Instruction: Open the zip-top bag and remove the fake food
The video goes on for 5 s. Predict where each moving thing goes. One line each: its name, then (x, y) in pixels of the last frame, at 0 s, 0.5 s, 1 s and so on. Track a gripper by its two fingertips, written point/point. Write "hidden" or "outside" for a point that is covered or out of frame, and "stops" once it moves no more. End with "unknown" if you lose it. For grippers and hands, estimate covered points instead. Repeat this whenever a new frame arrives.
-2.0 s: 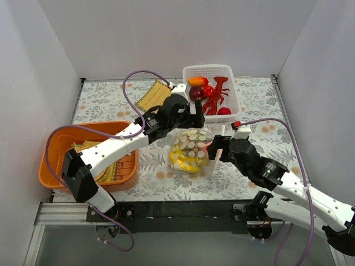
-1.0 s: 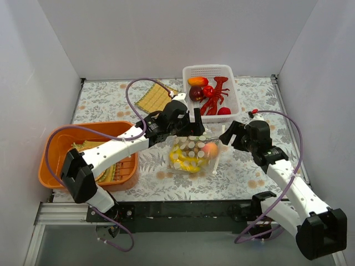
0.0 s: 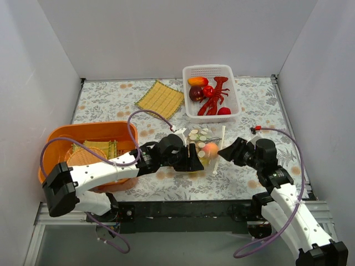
robot's left gripper: (194, 167)/(203, 167) (204, 172)/(210, 171) (207, 173)/(211, 172) (204, 175)/(210, 173) (206, 173)/(210, 172) (207, 173)/(210, 172) (204, 174)/(208, 173) (206, 172)/(209, 171) (207, 174)/(210, 173) (205, 176)/(209, 174) (208, 173)/(209, 173)
robot's right gripper: (218, 152)/(225, 154) (213, 169)/(218, 171) (211, 172)/(216, 174) (213, 170)/(218, 172) (212, 171)/(216, 173) (211, 175)/(213, 177) stops

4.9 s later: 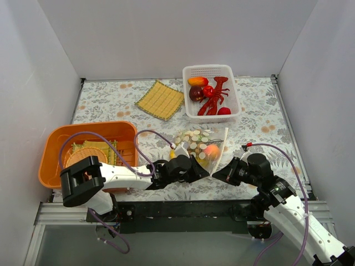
clear dotted zip-top bag: (197, 150) (198, 150) (198, 150) (199, 151) (199, 151) (199, 151) (199, 151) (201, 151) (206, 152) (210, 152) (212, 152)
toy peach: (211, 152) (212, 150) (213, 151) (214, 153) (214, 153) (214, 152) (214, 152) (214, 150) (218, 152) stops
bunch of brown toy longans: (196, 147) (197, 146) (197, 147) (199, 148) (199, 148) (199, 148) (199, 148) (200, 147) (204, 147) (207, 146) hidden
green and white toy cauliflower: (195, 140) (195, 139) (196, 139) (197, 140) (197, 140) (197, 140) (197, 140) (199, 140) (205, 140) (209, 140) (212, 141)
yellow toy bananas: (187, 160) (189, 158) (189, 159) (189, 159) (189, 159) (189, 159) (189, 159) (191, 159) (198, 160) (204, 162) (209, 165)
robot's left gripper: (207, 174)/(209, 173) (210, 172)/(211, 172) (210, 174)/(211, 174) (211, 176)/(212, 176) (211, 176)/(212, 176) (212, 175)/(213, 175) (212, 176)/(213, 176) (210, 174)/(211, 173) (210, 178)/(210, 178) (214, 175)/(220, 175) (215, 163)/(225, 164)
robot's right gripper: (213, 175)/(213, 175) (213, 175)/(215, 176) (213, 174)/(215, 175) (213, 172)/(215, 174) (213, 174)/(216, 176) (214, 176)/(214, 176) (217, 171)/(217, 171) (222, 154)/(222, 154) (239, 136)/(239, 136) (238, 130)/(238, 130) (236, 127)/(237, 127)

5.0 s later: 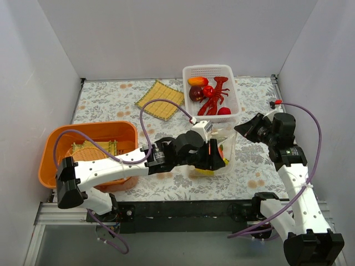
clear dotted zip-top bag: (212, 152) (211, 152) (211, 151) (211, 151) (211, 149) (211, 148) (210, 148) (210, 148) (208, 148) (200, 150) (193, 151)
toy peach: (216, 154) (215, 155) (214, 156) (214, 155) (212, 152) (212, 151) (211, 152) (210, 152) (209, 152) (204, 144) (201, 143)
bunch of brown toy longans: hidden hidden hidden hidden (207, 143) (207, 142) (206, 142) (204, 143) (202, 143) (194, 146) (188, 147)
yellow toy bananas: (209, 165) (208, 164) (209, 164) (210, 164) (208, 162) (207, 161) (206, 161) (206, 161) (205, 161) (197, 162) (190, 165)
robot's left gripper: (215, 163)/(225, 164) (210, 151)/(221, 154) (209, 148)/(212, 150) (212, 148)/(213, 148) (211, 142)/(212, 143) (211, 139)/(212, 139) (210, 139)/(212, 139) (209, 140)/(210, 140) (208, 141)/(209, 141) (197, 137)/(198, 137) (186, 136)/(187, 136)
robot's right gripper: (236, 127)/(237, 127) (233, 127)/(234, 127) (232, 127)/(232, 127) (232, 127)/(235, 128) (231, 123)/(244, 126) (229, 138)/(237, 138) (210, 151)/(217, 151) (204, 150)/(216, 150) (203, 151)/(213, 151) (205, 144)/(213, 144) (197, 144)/(205, 142)

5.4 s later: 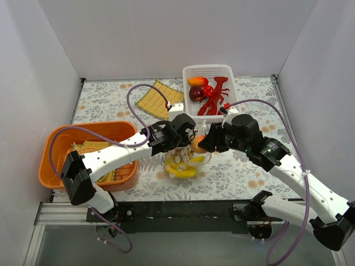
toy peach: (199, 144) (201, 132) (210, 114) (209, 103) (197, 105) stops
bunch of brown toy longans: (184, 149) (184, 148) (184, 147) (184, 147) (183, 146) (183, 146) (183, 145) (185, 146) (190, 146) stops
yellow toy bananas: (183, 167) (183, 167) (183, 167) (183, 167) (183, 167) (184, 166) (184, 165) (181, 165) (185, 163) (183, 162) (179, 161)
robot's left gripper: (185, 138)/(186, 138) (184, 140)/(185, 139) (184, 141)/(185, 140) (184, 140)/(185, 140) (186, 136)/(187, 136) (186, 136)/(188, 136) (187, 136)/(188, 136) (184, 133)/(185, 133) (183, 131)/(185, 131) (181, 129)/(184, 129) (179, 128)/(181, 127)
robot's right gripper: (200, 144)/(208, 142) (202, 135)/(210, 133) (216, 100)/(224, 101) (210, 100)/(223, 103) (212, 112)/(217, 112) (194, 139)/(198, 139) (190, 133)/(195, 134) (189, 134)/(189, 134) (193, 136)/(193, 136) (186, 135)/(186, 135) (184, 142)/(184, 142)

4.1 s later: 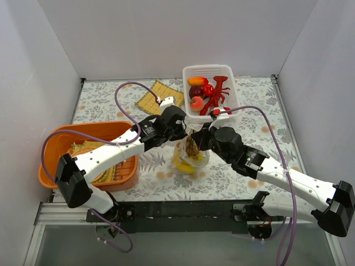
clear dotted zip-top bag: (190, 152) (186, 151) (182, 150) (181, 151) (181, 150) (170, 149) (168, 149) (172, 150) (173, 153) (181, 158) (184, 158)
bunch of brown toy longans: (192, 146) (190, 147) (188, 148) (190, 141) (196, 122) (210, 107) (214, 100) stops
green and white toy cauliflower: hidden hidden hidden hidden (186, 145) (175, 146) (175, 146) (179, 146) (182, 148) (186, 149) (187, 149)
yellow toy bananas: (186, 163) (182, 162) (178, 161) (176, 160) (178, 157) (164, 158) (160, 159) (164, 160) (167, 162) (173, 166) (175, 167)
robot's left gripper: (183, 132)/(185, 131) (181, 129)/(184, 129) (178, 127)/(181, 127) (178, 131)/(180, 131) (175, 137)/(176, 136) (163, 132)/(164, 132) (170, 130)/(171, 130) (176, 132)/(177, 132) (182, 136)/(183, 136) (179, 138)/(188, 136) (173, 151)/(176, 150)
robot's right gripper: (192, 134)/(192, 134) (186, 138)/(186, 138) (186, 141)/(186, 141) (188, 125)/(188, 125) (190, 113)/(190, 113) (221, 80)/(221, 80) (213, 89)/(223, 92) (213, 99)/(219, 99) (187, 151)/(188, 151) (202, 160)/(208, 159) (197, 159)/(204, 158)

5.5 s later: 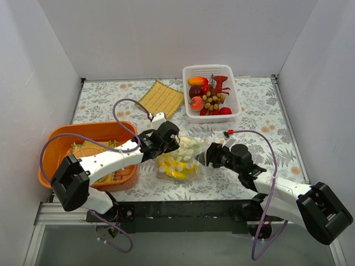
green and white toy cauliflower: (187, 149) (185, 148) (186, 148) (187, 149) (190, 149) (190, 149) (189, 149) (189, 150) (192, 152) (194, 158) (197, 145)
yellow toy bananas: (176, 167) (177, 166) (180, 168) (181, 168) (184, 168) (183, 168) (181, 167) (177, 166) (173, 165) (171, 162) (172, 160)
robot's left gripper: (173, 144)/(177, 143) (175, 139)/(177, 138) (175, 143)/(177, 142) (169, 144)/(178, 141) (162, 153)/(171, 149) (165, 157)/(173, 153) (168, 151)/(171, 150) (165, 148)/(168, 147) (163, 146)/(166, 145) (161, 143)/(164, 142) (160, 143)/(162, 142)
robot's right gripper: (195, 156)/(204, 156) (192, 153)/(200, 154) (186, 150)/(195, 151) (189, 149)/(190, 149) (194, 149)/(196, 149) (195, 149)/(198, 150) (196, 148)/(198, 149) (199, 147)/(201, 148) (199, 150)/(202, 149) (197, 156)/(199, 155) (203, 154)/(206, 153)

